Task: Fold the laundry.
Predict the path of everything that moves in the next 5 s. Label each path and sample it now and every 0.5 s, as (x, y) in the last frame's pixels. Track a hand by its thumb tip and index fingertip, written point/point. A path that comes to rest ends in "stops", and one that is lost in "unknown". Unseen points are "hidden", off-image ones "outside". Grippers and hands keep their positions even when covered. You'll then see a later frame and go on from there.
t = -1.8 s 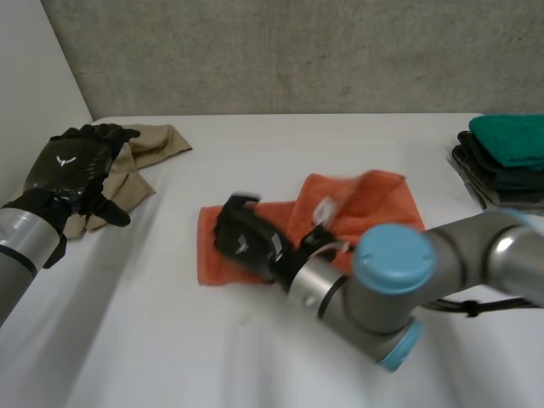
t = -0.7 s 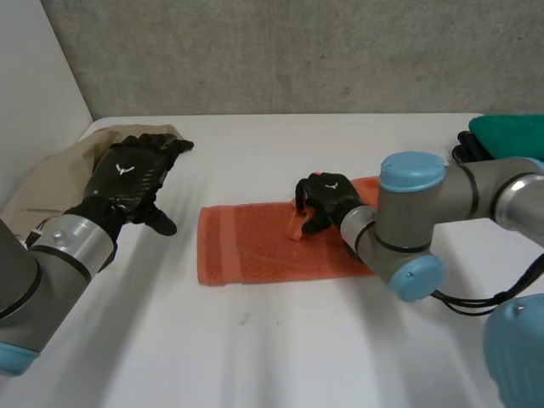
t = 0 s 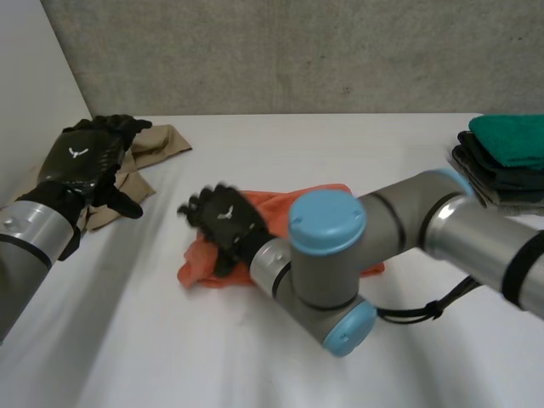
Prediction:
orange towel: (285, 238) (285, 238) (281, 237) (298, 238) (273, 241) (267, 244) (262, 246) (256, 248) (256, 248) (254, 242) (310, 215)
left robot hand: (139, 213)/(150, 124) (237, 263)/(263, 184) (178, 224)/(192, 157) (171, 216)/(189, 141) (156, 209)/(170, 126) (234, 231)/(256, 145) (239, 229)/(265, 143) (220, 218)/(248, 134) (259, 257)/(334, 170) (266, 260)/(340, 162) (260, 222)/(321, 112)
right robot hand: (219, 273)/(179, 211) (335, 262)/(309, 192) (364, 258)/(344, 218) (401, 255)/(382, 216) (265, 279)/(237, 251) (292, 245)/(276, 183) (307, 243)/(284, 169) (305, 253)/(269, 177) (278, 289)/(250, 221) (267, 274)/(246, 221) (321, 217)/(302, 175)

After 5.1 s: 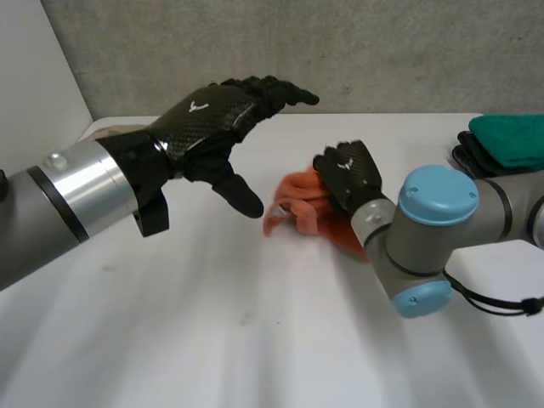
orange towel: (324, 209) (347, 208) (345, 211) (338, 211) (383, 165) (515, 118) (514, 131) stops
khaki shorts: (95, 177) (95, 177) (95, 177) (95, 177) (95, 177) (95, 177) (97, 172) (107, 146) (116, 121) (167, 137) (295, 253)
left robot hand: (258, 213)/(317, 100) (273, 238)/(332, 130) (283, 249)/(343, 143) (278, 247)/(336, 142) (269, 234)/(325, 127) (279, 231)/(338, 118) (271, 217)/(329, 106) (213, 158)/(251, 76) (155, 98)/(173, 46) (141, 103)/(147, 61) (214, 282)/(238, 203)
right robot hand: (335, 205)/(316, 164) (378, 220)/(356, 185) (400, 244)/(365, 200) (379, 237)/(343, 196) (377, 180)/(355, 143) outside outside outside outside (400, 244)/(374, 169) (405, 238)/(385, 161)

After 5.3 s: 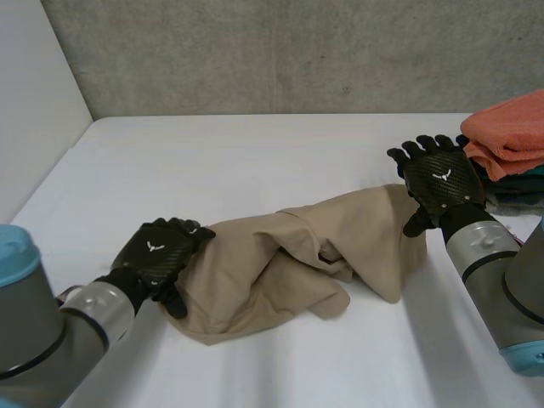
khaki shorts: (294, 260) (174, 145) (253, 253) (253, 253) (271, 242) (288, 243) (274, 199) (254, 136) (270, 164) (287, 213) (287, 220)
left robot hand: (181, 315)/(212, 235) (168, 34)/(183, 4) (270, 256)/(317, 161) (151, 302)/(184, 239) (162, 248)/(186, 180) (176, 259)/(195, 189) outside outside (184, 88)/(179, 50) (188, 165)/(202, 102) (192, 225)/(216, 157)
right robot hand: (407, 233)/(389, 152) (427, 201)/(413, 112) (424, 212)/(407, 128) (344, 317)/(302, 245) (348, 238)/(318, 188) (355, 189)/(339, 158) outside outside (374, 116)/(378, 59) (387, 161)/(369, 94) (393, 211)/(364, 145)

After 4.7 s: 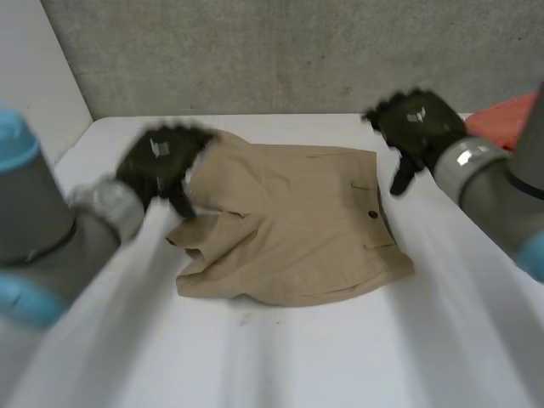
khaki shorts: (288, 223) (287, 217) (286, 212) (289, 222) (299, 254) (299, 270) (298, 230) (307, 235) (347, 241) (294, 249) (299, 250)
left robot hand: (191, 216)/(218, 136) (193, 232)/(215, 170) (194, 247)/(212, 205) (192, 281)/(208, 254) (184, 340)/(203, 324) (186, 279)/(207, 256) (217, 196)/(241, 143) (209, 260)/(245, 183) (202, 258)/(235, 174) (209, 244)/(234, 161) (267, 283)/(291, 210)
right robot hand: (395, 192)/(363, 117) (392, 223)/(364, 163) (389, 254)/(365, 209) (399, 283)/(374, 249) (428, 311)/(396, 281) (411, 267)/(388, 233) (393, 211)/(380, 164) (418, 278)/(393, 219) (456, 220)/(434, 178) (296, 257)/(250, 189) (334, 269)/(313, 207)

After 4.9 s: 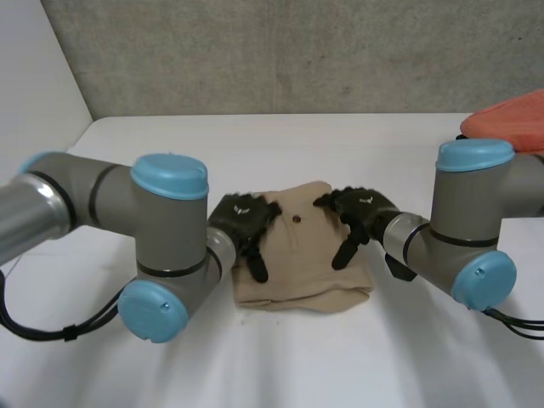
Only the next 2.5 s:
orange towel: (514, 134) (514, 134) (514, 134) (514, 134) (513, 145) (513, 156)
khaki shorts: (299, 250) (299, 250) (299, 250) (335, 144) (481, 115) (513, 119)
left robot hand: (264, 280)/(280, 211) (281, 295)/(334, 209) (298, 311)/(387, 207) (294, 246)/(383, 114) (303, 231)/(384, 98) (312, 235)/(394, 101)
right robot hand: (336, 266)/(315, 203) (325, 278)/(304, 223) (314, 291)/(293, 243) (350, 154)/(332, 114) outside outside

